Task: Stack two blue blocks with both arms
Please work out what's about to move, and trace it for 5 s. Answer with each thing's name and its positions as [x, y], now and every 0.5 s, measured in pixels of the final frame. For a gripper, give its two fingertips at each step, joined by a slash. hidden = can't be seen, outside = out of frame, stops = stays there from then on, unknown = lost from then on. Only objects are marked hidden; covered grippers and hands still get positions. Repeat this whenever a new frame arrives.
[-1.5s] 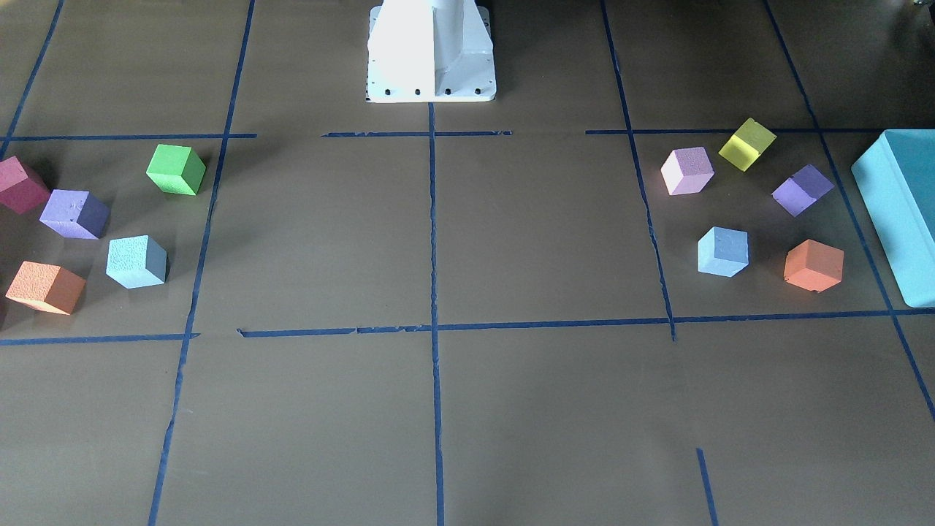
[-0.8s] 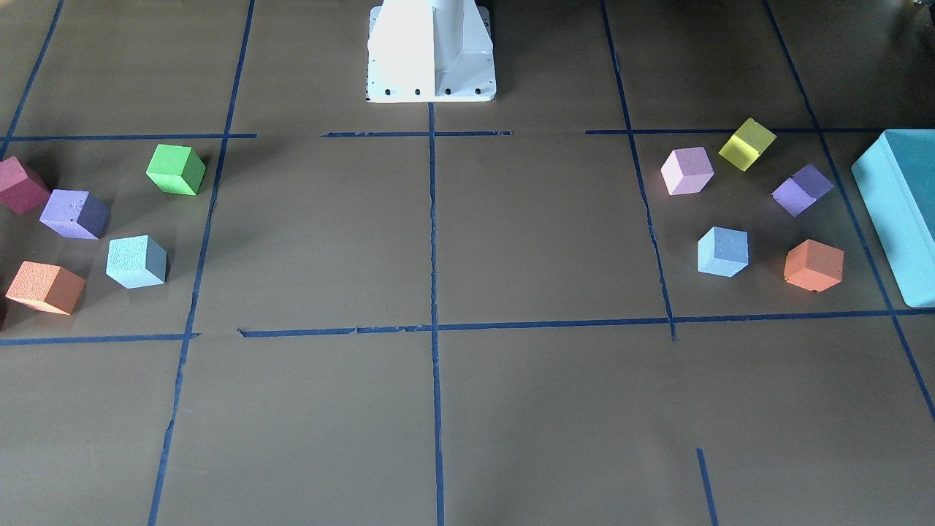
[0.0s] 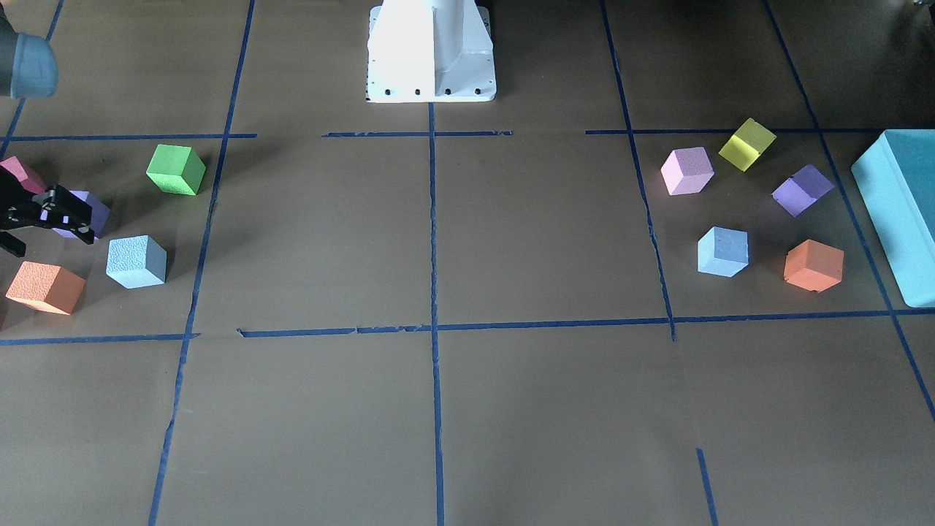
light blue foam block: [137, 262] [137, 262] [140, 262] [189, 264] [237, 266] [297, 263] [367, 255] [432, 247] stops
robot's right gripper: [89, 239]/[25, 251] [142, 249]/[82, 258] [156, 251]/[99, 260] [163, 253]/[110, 262] [206, 264]/[172, 270] [366, 249]/[333, 252] [445, 242]/[414, 242] [446, 244]/[414, 243] [459, 247]/[406, 247] [312, 270]/[248, 280] [26, 235]/outside

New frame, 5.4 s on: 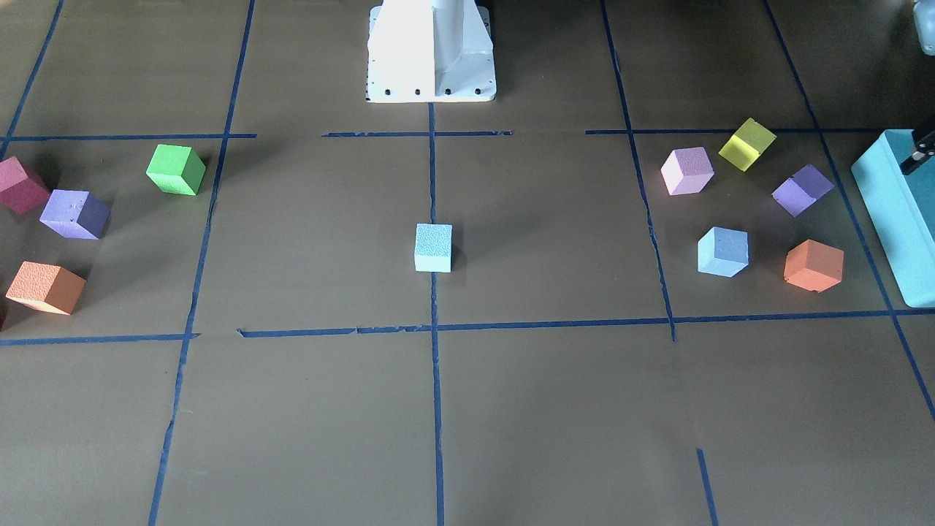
light blue foam block: [723, 251] [723, 251] [723, 251] [723, 251] [722, 251] [709, 250] [613, 250] [543, 243] [476, 236] [435, 231] [434, 230]
robot's left gripper: outside/[903, 173] [830, 210]/[777, 198] [767, 239]/[717, 228] [749, 254]/[700, 243] [733, 263]/[687, 253] [711, 262]/[682, 255] [630, 261]/[598, 258] [498, 255]/[466, 254] [455, 244]/[425, 244] [451, 241]/[420, 240] [454, 240]/[415, 239]

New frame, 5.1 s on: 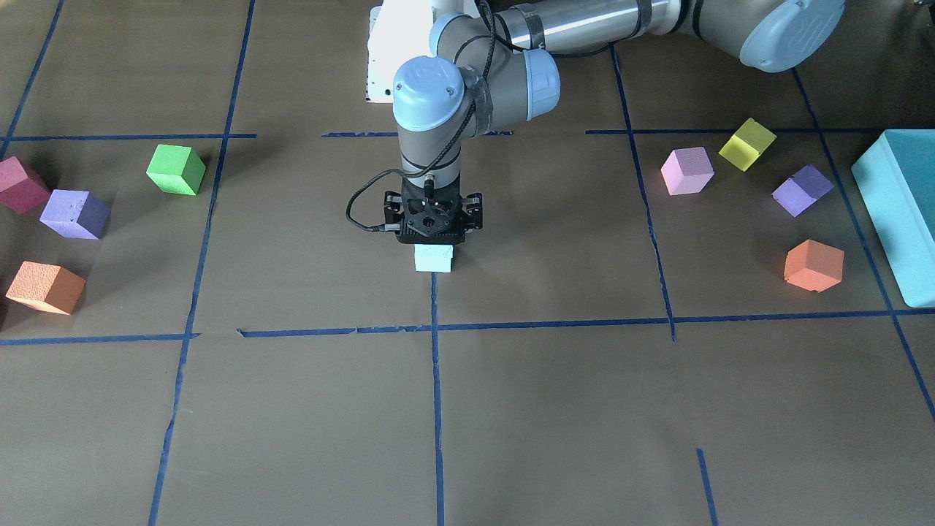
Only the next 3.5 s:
robot's left gripper: [457, 239]/[411, 238] [481, 217]/[424, 215] [692, 199]/[628, 189] outside/[872, 160] outside/[922, 139] outside/[925, 143] outside/[916, 139] outside/[915, 139]

